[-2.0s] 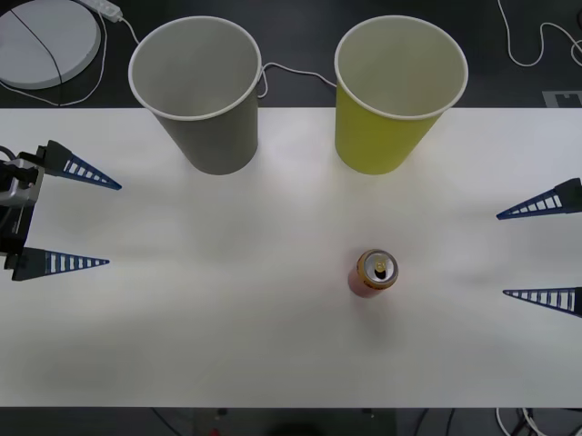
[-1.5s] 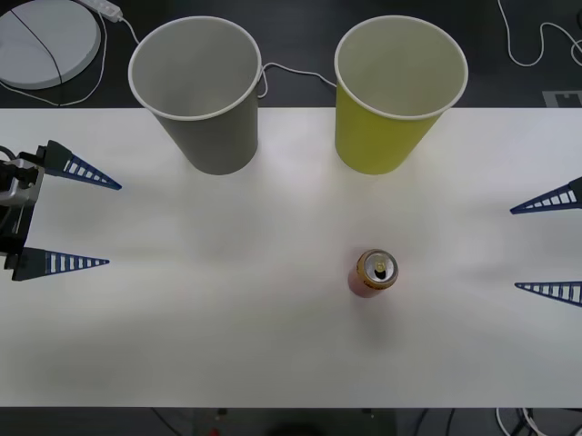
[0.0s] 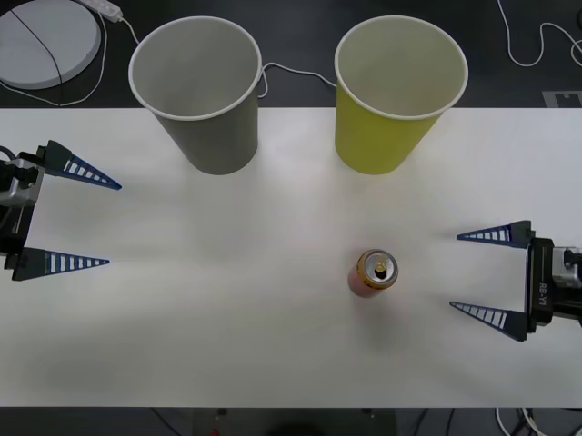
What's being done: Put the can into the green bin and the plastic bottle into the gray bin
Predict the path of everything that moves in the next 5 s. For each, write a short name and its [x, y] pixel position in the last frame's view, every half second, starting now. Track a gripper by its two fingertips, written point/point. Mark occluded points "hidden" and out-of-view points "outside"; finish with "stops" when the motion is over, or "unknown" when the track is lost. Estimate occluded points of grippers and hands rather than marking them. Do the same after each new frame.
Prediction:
orange and red soda can: [373, 273] [373, 273] [373, 273] [373, 273] [373, 273] [372, 273] [375, 270] [396, 262] [425, 248] [463, 224] [512, 195]
robot's right gripper: [452, 303]/[458, 241] [426, 300]/[435, 242] [393, 302]/[404, 246] [365, 307]/[376, 250] [348, 306]/[360, 250] [346, 295]/[354, 260] [353, 279]/[356, 266] [377, 274]/[379, 260] [404, 258]/[407, 244] [440, 234]/[444, 222] [485, 208]/[491, 197]

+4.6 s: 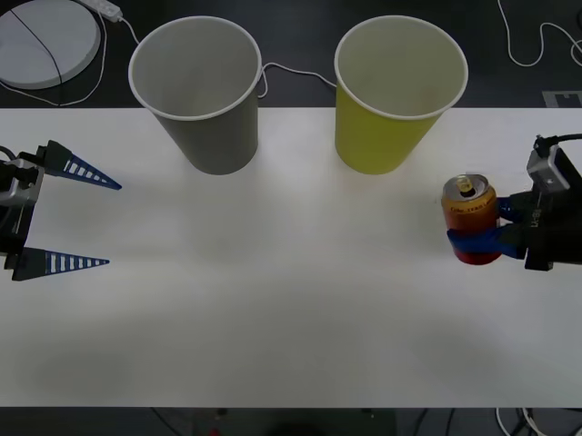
orange and red soda can: [472, 219] [520, 188] [549, 140] [521, 99] [493, 59] [463, 41] [429, 70] [394, 98] [378, 114] [376, 118] [376, 119]
robot's right gripper: [448, 229]/[453, 218] [494, 200]/[499, 190] [522, 156]/[529, 147] [512, 103]/[519, 95] [484, 59]/[492, 51] [443, 47]/[452, 40] [423, 41]/[432, 33] [409, 53]/[443, 22] [451, 45]/[472, 11] [497, 65]/[506, 19] [533, 143]/[532, 78]

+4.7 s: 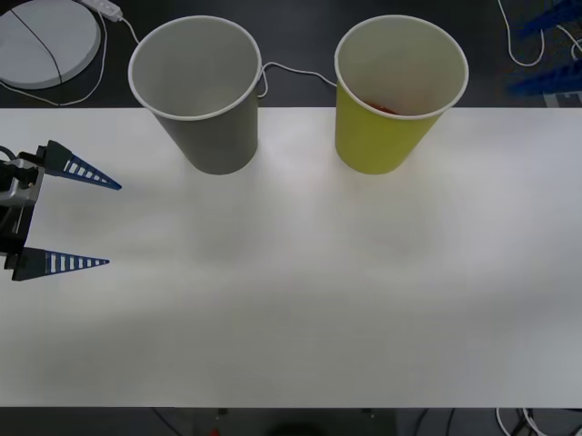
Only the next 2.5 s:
robot's right gripper: [511, 89]/[517, 37] [543, 165]/[539, 95] [544, 217]/[534, 145] [536, 244]/[528, 173] [541, 262]/[533, 189] [544, 274]/[535, 200]

